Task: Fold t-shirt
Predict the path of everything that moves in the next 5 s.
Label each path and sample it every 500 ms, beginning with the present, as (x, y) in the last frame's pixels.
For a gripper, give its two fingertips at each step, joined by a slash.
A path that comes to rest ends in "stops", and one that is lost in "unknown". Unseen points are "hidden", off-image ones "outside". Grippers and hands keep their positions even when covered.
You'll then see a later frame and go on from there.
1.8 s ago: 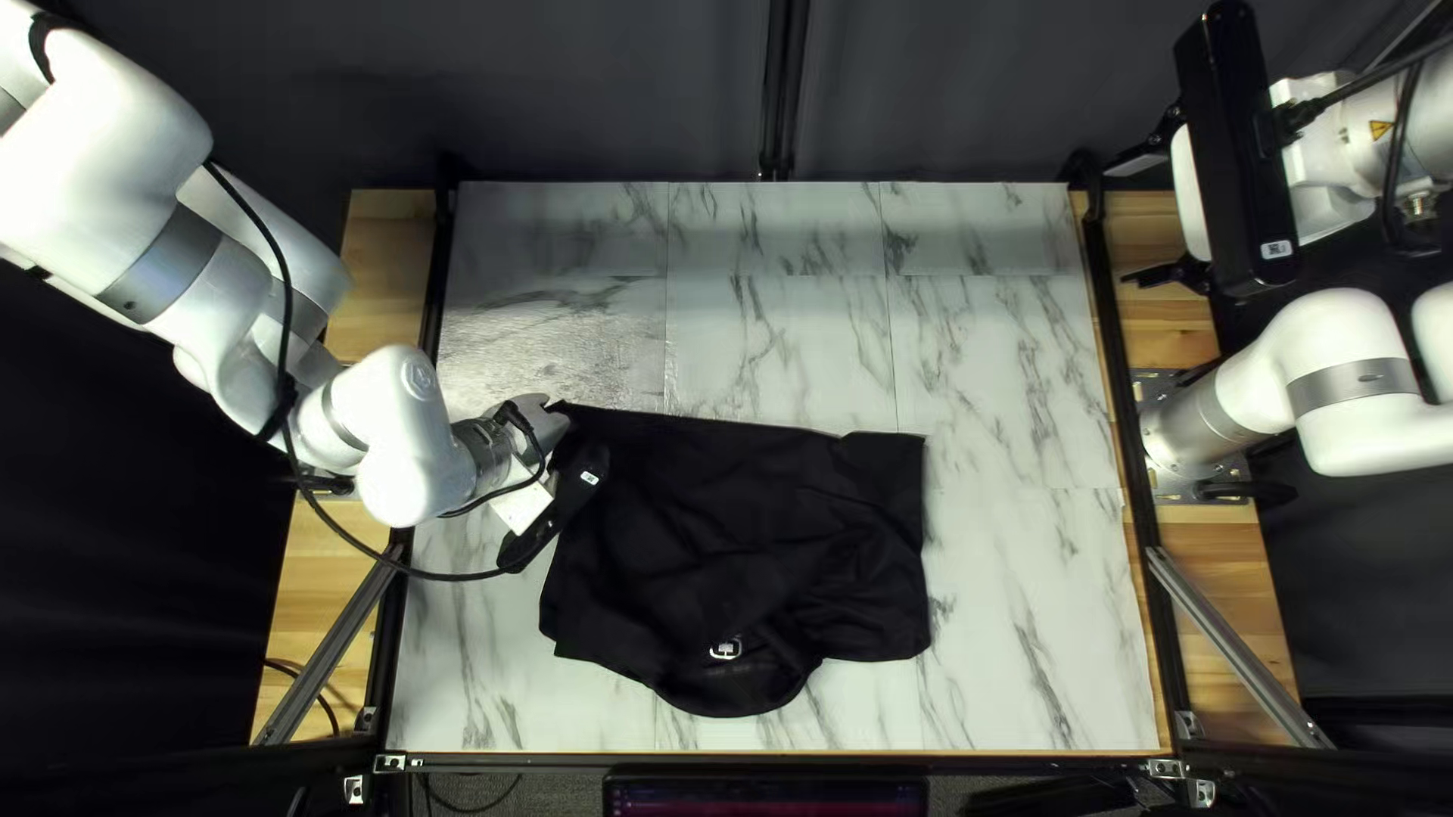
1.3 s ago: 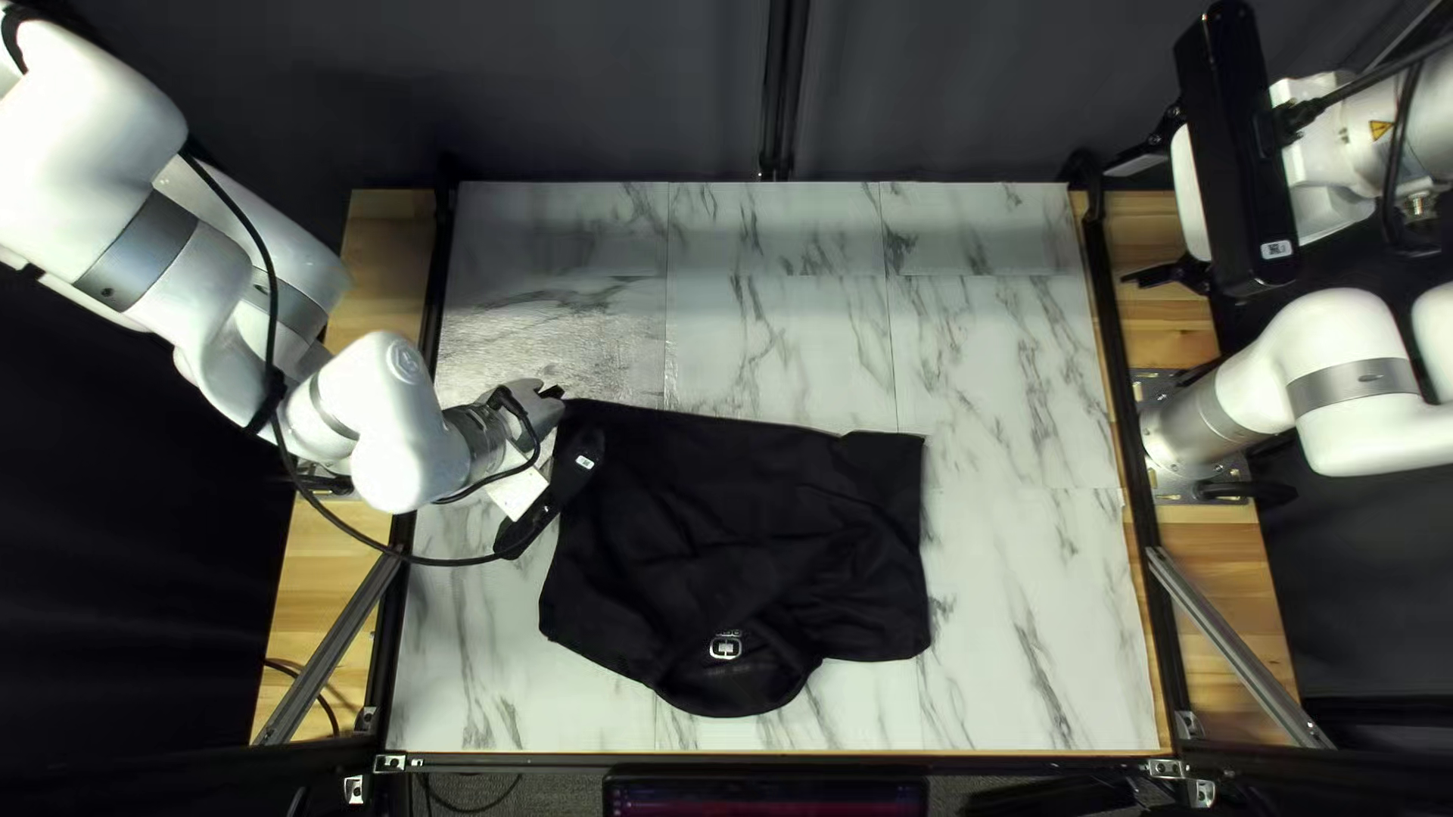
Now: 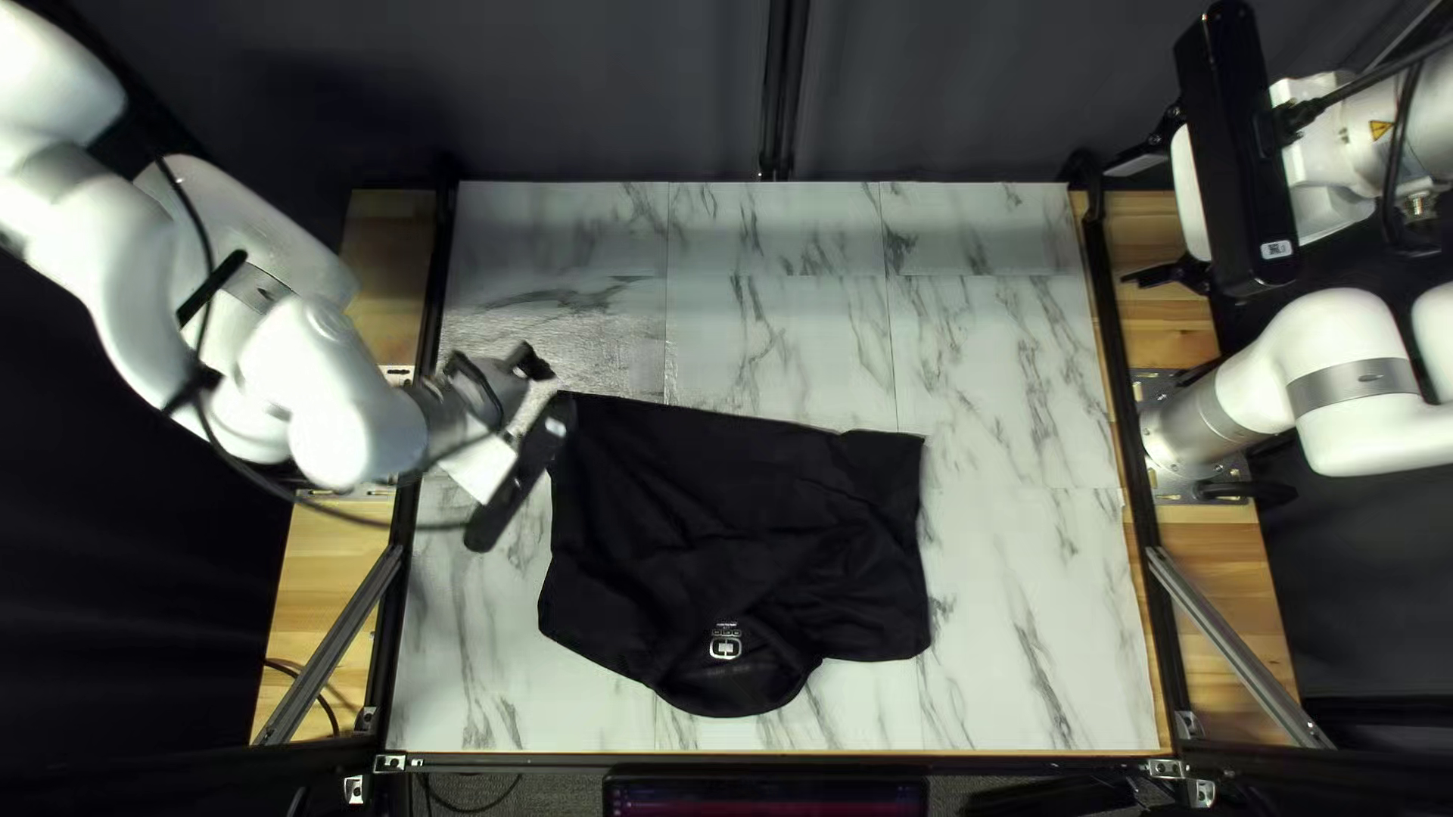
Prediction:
robot's left gripper: (543, 374)/(505, 433) (502, 298)/(456, 377) (473, 269)/(426, 353) stops

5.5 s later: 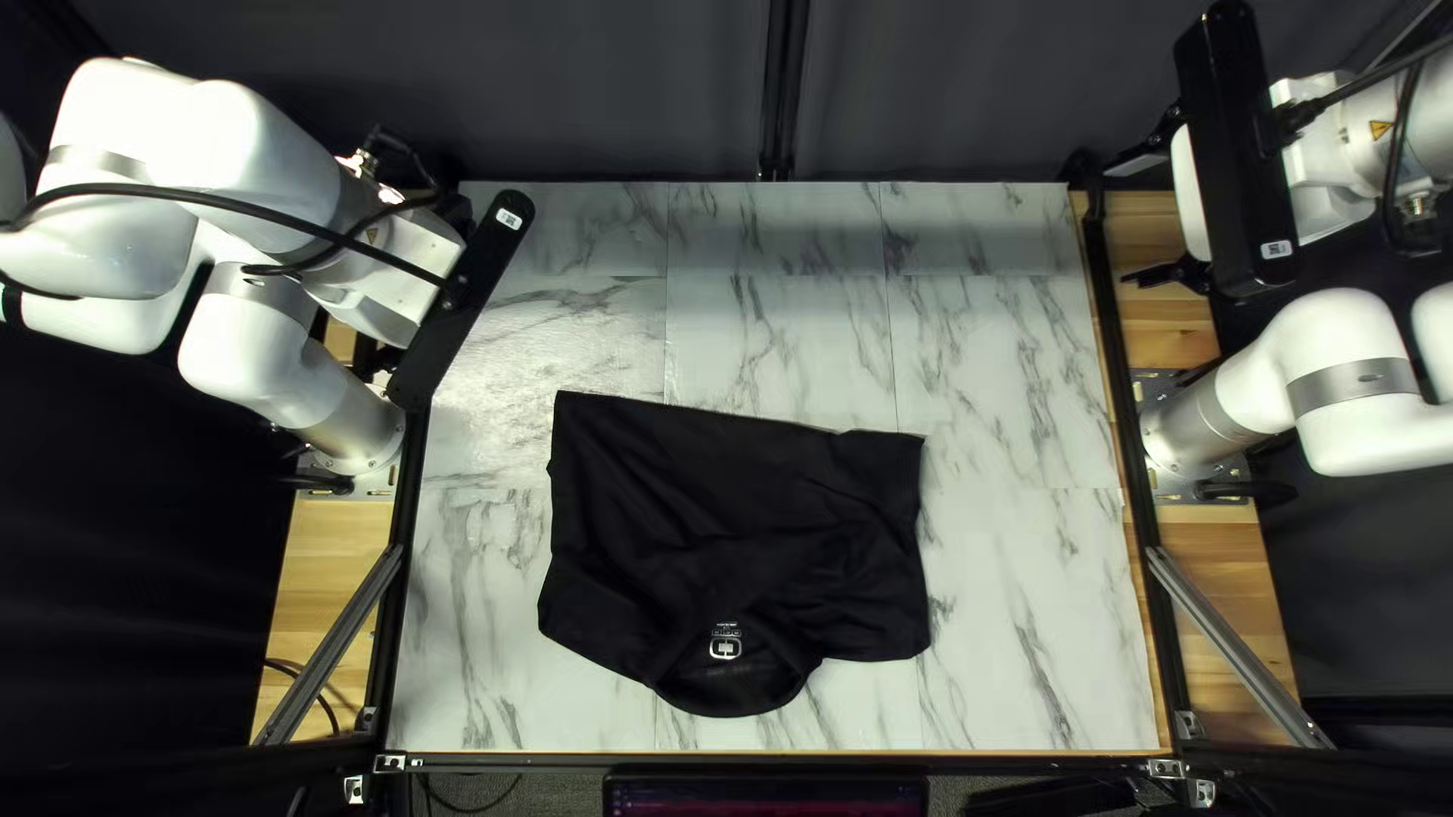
robot's right gripper: (1138, 277)/(1121, 170) (1138, 277)/(1121, 170) (1043, 378)/(1020, 282) (938, 501)/(935, 414) (915, 517)/(911, 435) (874, 547)/(881, 470) (865, 552)/(878, 482) (857, 553)/(877, 487) (867, 523)/(879, 503) (872, 536)/(872, 536) (887, 611)/(906, 569)

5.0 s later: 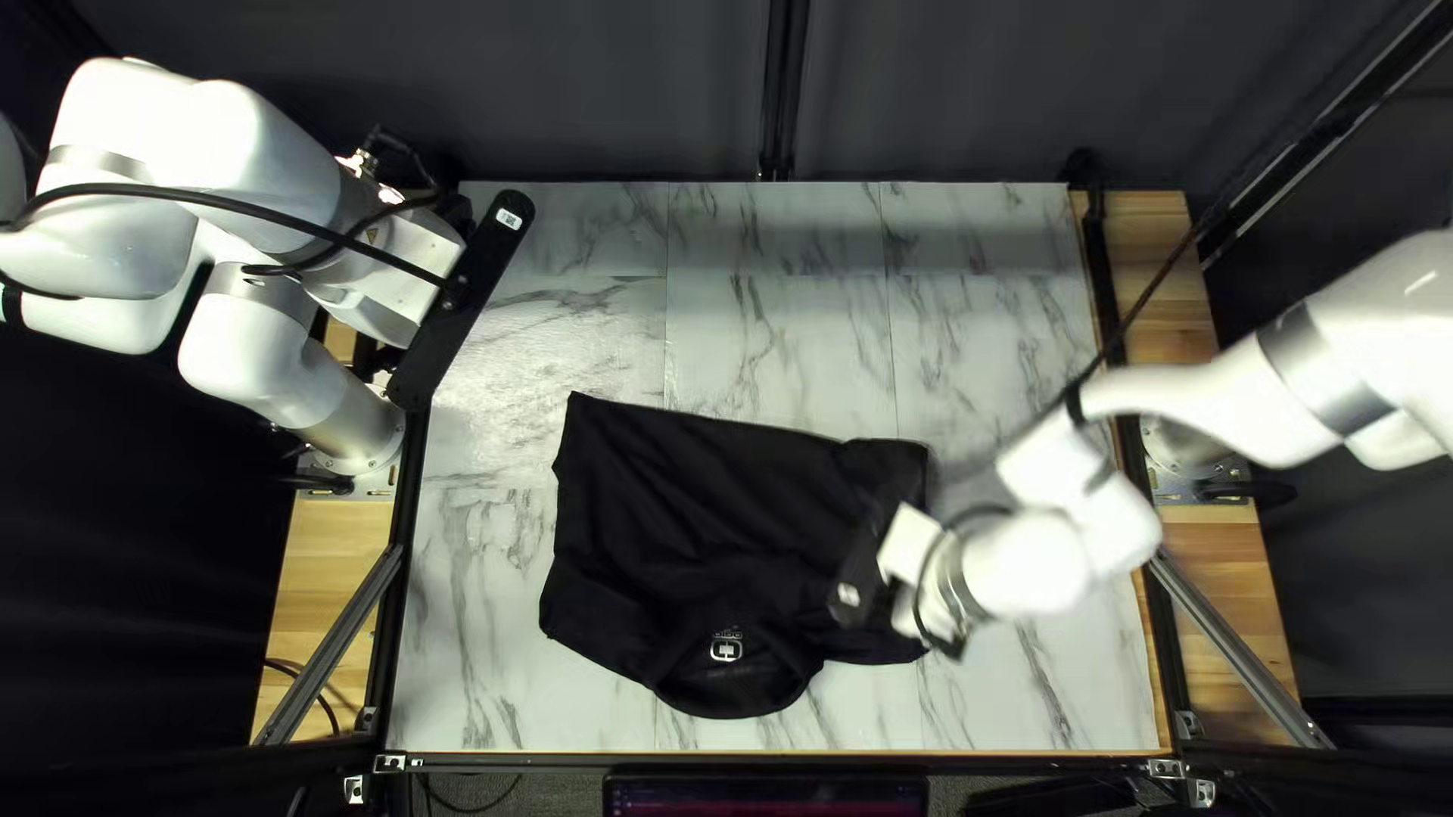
robot's right gripper: (892, 587)/(895, 581) (890, 624)/(907, 548) (861, 553)/(890, 497) (853, 566)/(881, 511) (854, 575)/(883, 529) (845, 566)/(866, 535) (844, 566)/(865, 538) (853, 551)/(853, 551) (867, 589)/(867, 589) (867, 665)/(867, 665) (886, 703)/(886, 703)

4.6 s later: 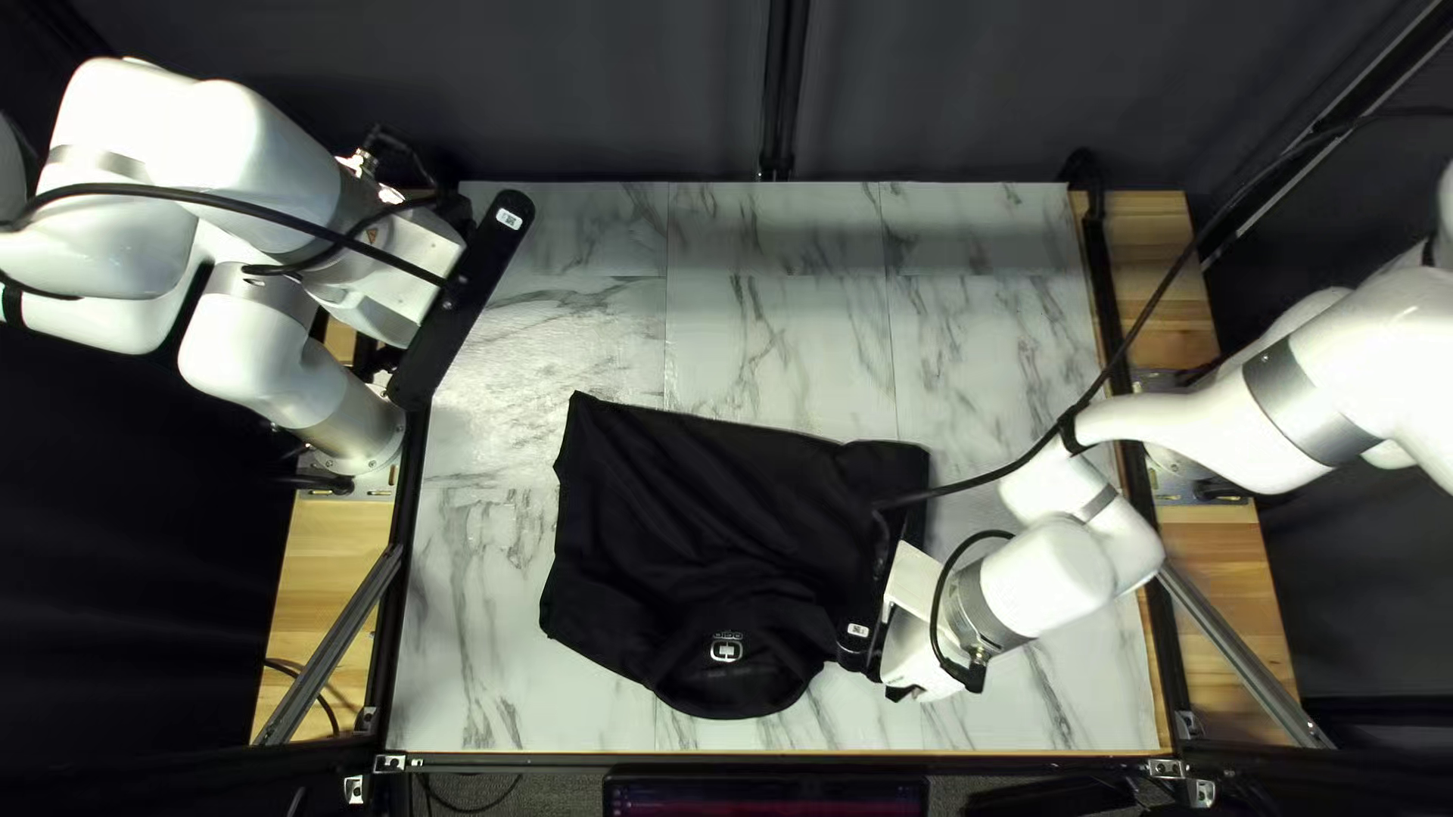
robot's right gripper: (867, 665)/(867, 665) (890, 710)/(890, 710) (912, 730)/(910, 677) (921, 731)/(912, 649) (906, 705)/(901, 620) (878, 702)/(870, 614) (854, 693)/(842, 603) (836, 653)/(815, 572) (782, 614)/(782, 614) (771, 649)/(771, 649) (780, 743)/(756, 657)

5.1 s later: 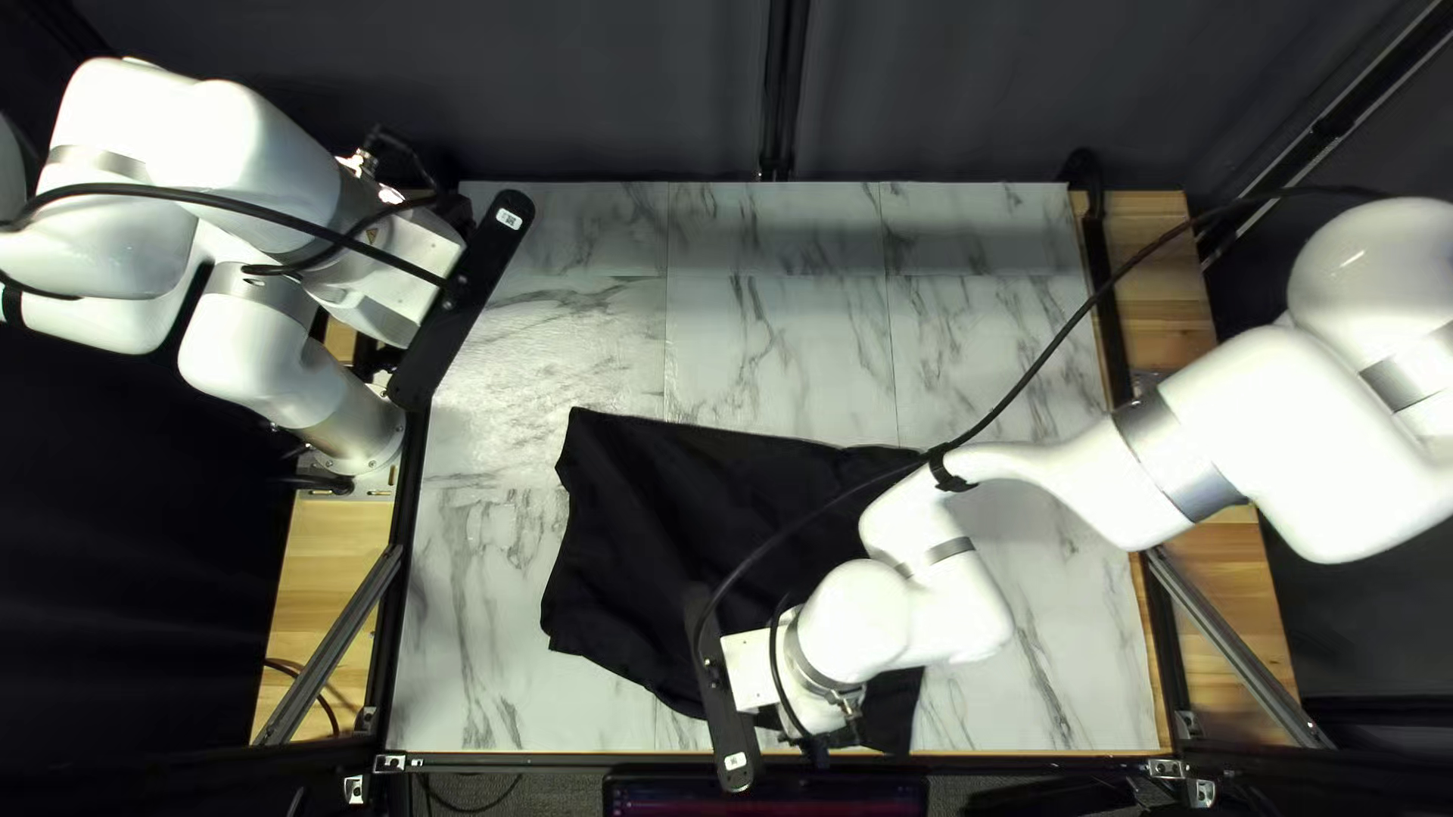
robot's right gripper: (786, 737)/(763, 652) (801, 699)/(776, 615) (878, 588)/(846, 511) (902, 567)/(866, 495) (948, 532)/(901, 469) (956, 497)/(909, 437) (951, 493)/(906, 435) (936, 500)/(894, 441) (908, 469)/(908, 469) (920, 452)/(920, 452) (928, 431)/(928, 431)

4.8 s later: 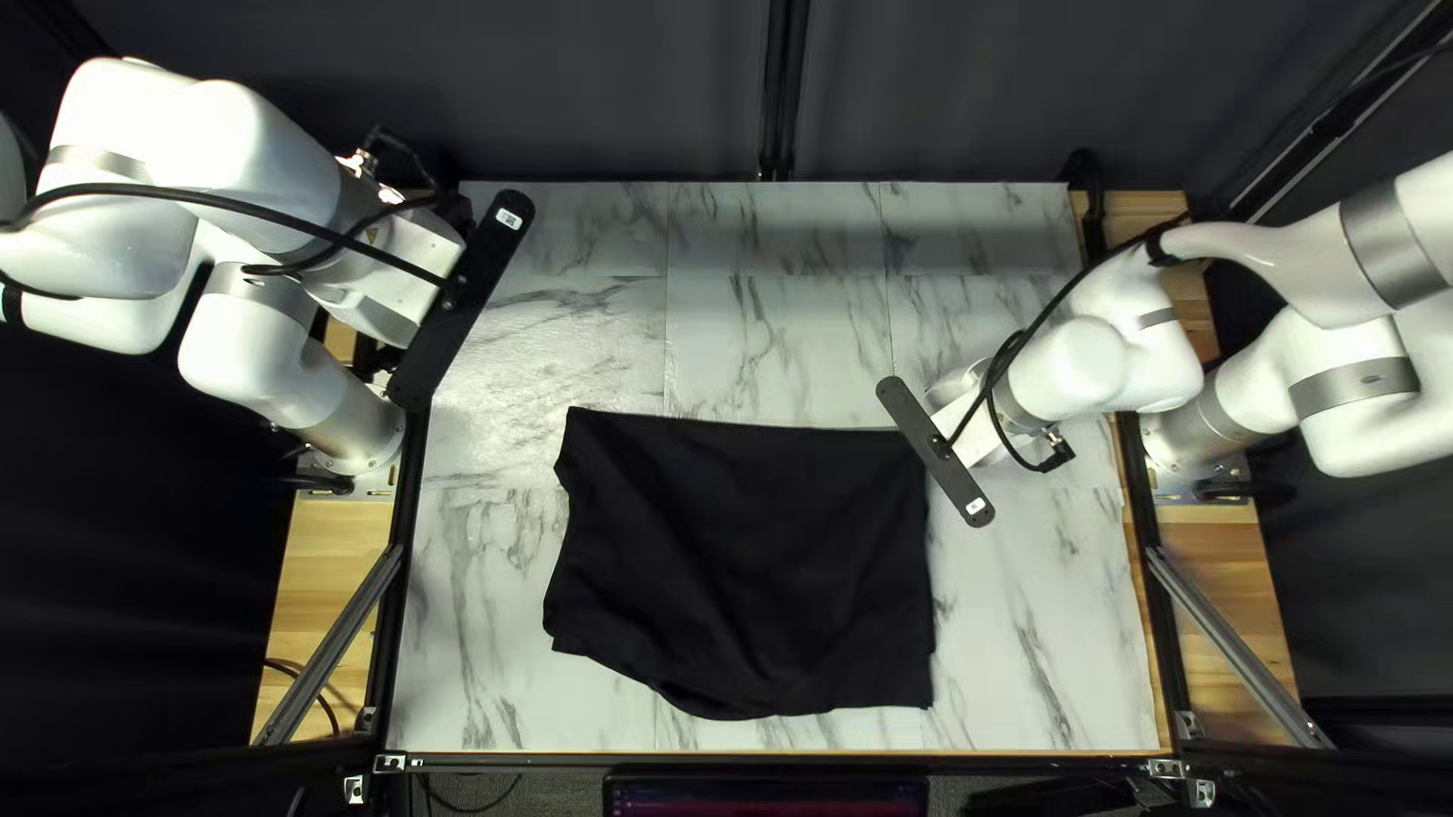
robot's left gripper: (473, 269)/(426, 353) (473, 269)/(426, 353) (473, 269)/(426, 353) (473, 269)/(426, 353) (473, 269)/(426, 353) (473, 269)/(426, 353) (479, 277)/(431, 360) (566, 479)/(522, 554) (629, 604)/(598, 680) (634, 591)/(615, 667) (637, 603)/(623, 679)
robot's right gripper: (928, 439)/(928, 439) (957, 455)/(915, 395) (976, 463)/(929, 398) (1049, 408)/(993, 332) (1146, 369)/(1090, 279) stops

